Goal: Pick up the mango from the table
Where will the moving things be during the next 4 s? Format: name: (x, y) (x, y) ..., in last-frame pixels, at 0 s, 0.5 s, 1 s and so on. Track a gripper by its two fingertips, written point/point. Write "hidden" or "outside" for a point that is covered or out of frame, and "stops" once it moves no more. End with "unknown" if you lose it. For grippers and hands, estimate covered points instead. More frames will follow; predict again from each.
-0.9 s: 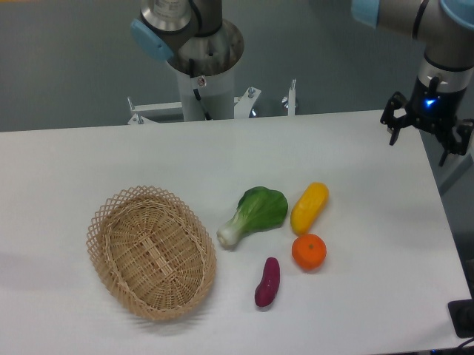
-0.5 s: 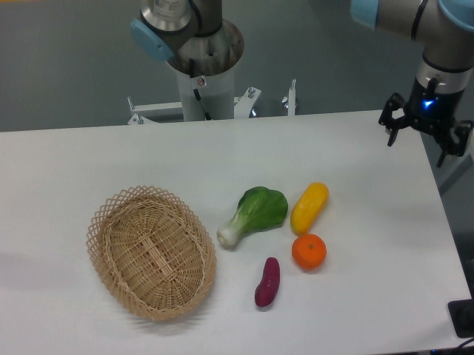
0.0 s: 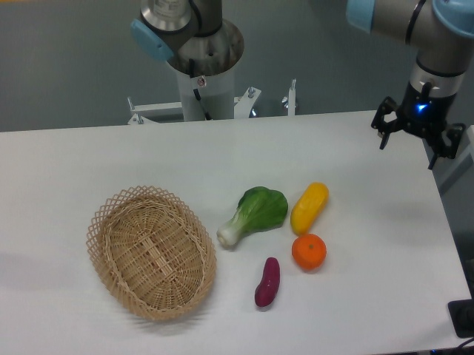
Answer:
yellow mango: (310, 209) (310, 209) (310, 209) (310, 209) (309, 209) (309, 209) (309, 208) (313, 207) (333, 202)
gripper: (428, 165)/(384, 147) (417, 173)/(374, 159) (377, 186)/(339, 169) (341, 200)/(306, 182) (330, 204)/(297, 186) (328, 209)/(295, 190) (323, 207)/(301, 195) (325, 205)/(309, 197) (348, 192)/(332, 183)

